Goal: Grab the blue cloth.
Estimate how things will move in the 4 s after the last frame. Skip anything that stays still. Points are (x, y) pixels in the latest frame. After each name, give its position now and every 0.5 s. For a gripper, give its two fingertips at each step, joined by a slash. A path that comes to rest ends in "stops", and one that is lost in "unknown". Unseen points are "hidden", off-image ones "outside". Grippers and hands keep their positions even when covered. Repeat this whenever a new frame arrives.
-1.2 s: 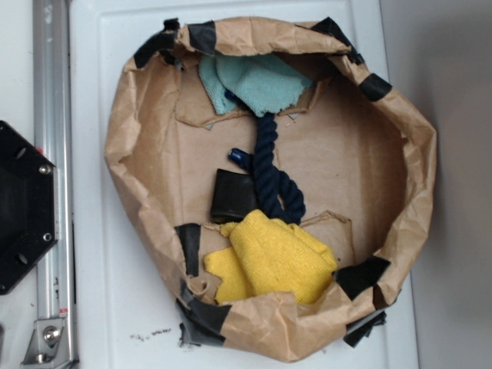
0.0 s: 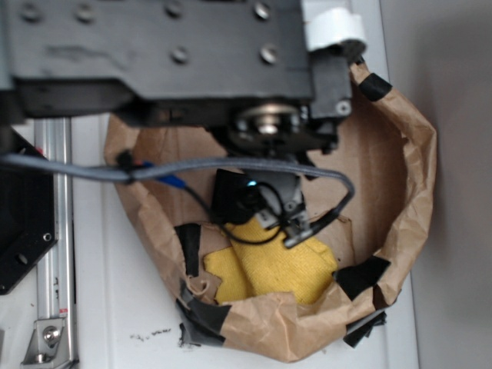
black robot gripper: (234, 165)/(288, 158) (234, 138)/(292, 132) (229, 118)/(288, 115) (227, 95)/(282, 96) (231, 72)/(283, 79) (250, 65)/(288, 75) (266, 69)/(286, 76) (264, 75)/(276, 79) (259, 102)/(271, 104)

